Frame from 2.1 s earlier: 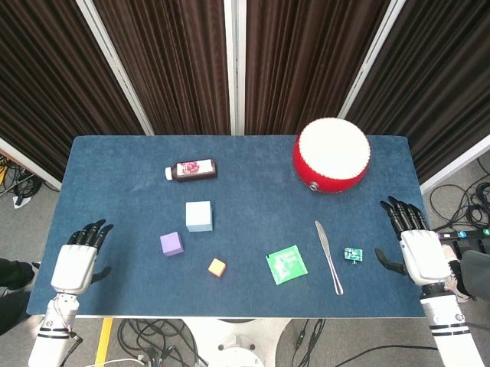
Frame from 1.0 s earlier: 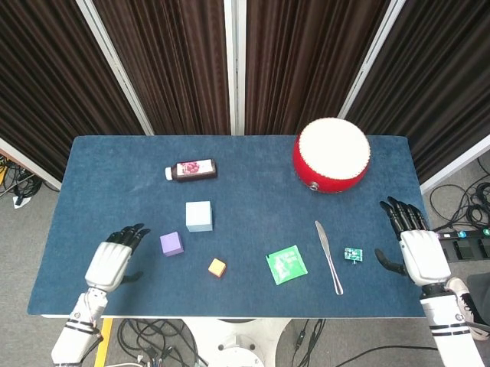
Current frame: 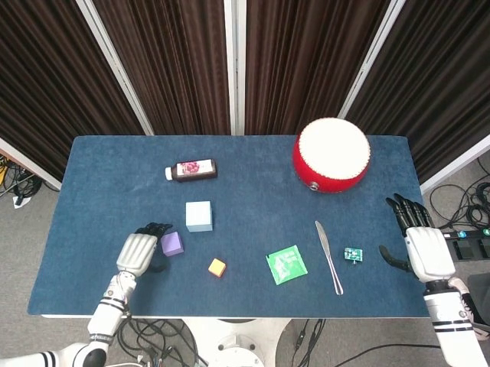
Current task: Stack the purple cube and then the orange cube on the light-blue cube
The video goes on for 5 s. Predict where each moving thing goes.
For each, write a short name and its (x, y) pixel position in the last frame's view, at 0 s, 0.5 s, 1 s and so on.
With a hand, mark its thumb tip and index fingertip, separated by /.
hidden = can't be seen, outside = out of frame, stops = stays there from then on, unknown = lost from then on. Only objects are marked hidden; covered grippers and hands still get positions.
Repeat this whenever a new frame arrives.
purple cube: (171, 244) (171, 244) (172, 243) (167, 234) (171, 220) (185, 215) (195, 212) stops
left hand: (165, 267)/(172, 226) (169, 262)/(175, 224) (171, 257)/(175, 222) (166, 246)/(168, 214) (169, 231)/(174, 200) (182, 225)/(191, 195) (192, 223)/(203, 194) (196, 221)/(208, 193) stops

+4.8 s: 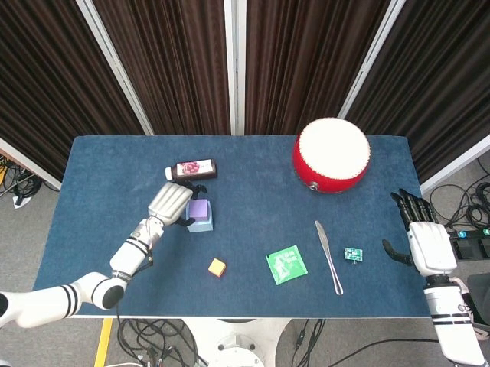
orange cube: (217, 268) (217, 268) (217, 268) (217, 268) (217, 268) (217, 268) (217, 268) (217, 268) (217, 268) (217, 268) (203, 263)
left hand: (194, 219)/(207, 192) (194, 223)/(208, 192) (176, 219)/(180, 184) (145, 251)/(151, 220) (171, 278)/(183, 249) (191, 278)/(209, 255) (202, 277)/(221, 260) (209, 274)/(227, 258) (212, 275)/(229, 260) (213, 275)/(230, 261) (200, 270)/(215, 255)
right hand: (384, 239)/(391, 193) (384, 239)/(391, 193) (384, 239)/(393, 193) (384, 239)/(393, 192) (384, 239)/(391, 193) (390, 236)/(401, 187) (398, 231)/(413, 183) stops

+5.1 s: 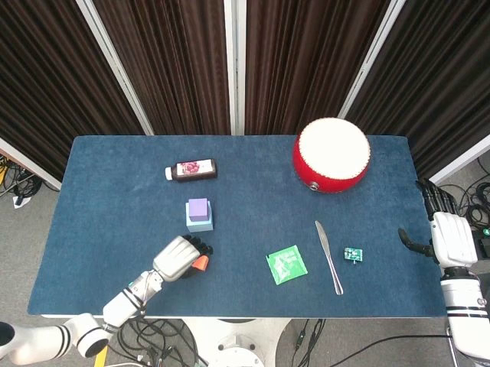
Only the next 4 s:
orange cube: (200, 261) (154, 225) (163, 201) (190, 205) (196, 206) stops
left hand: (196, 269)/(211, 253) (153, 232)/(164, 214) (164, 209)/(172, 187) (190, 214)/(201, 192) (196, 215)/(208, 194) (198, 214)/(209, 194) (199, 213)/(210, 194) (192, 219)/(210, 186) (130, 225)/(140, 187)
right hand: (400, 229)/(416, 181) (393, 231)/(406, 184) (389, 233)/(401, 186) (387, 233)/(399, 187) (387, 234)/(397, 187) (387, 234)/(397, 187) (387, 233)/(399, 186) (387, 233)/(398, 186) (385, 236)/(395, 189)

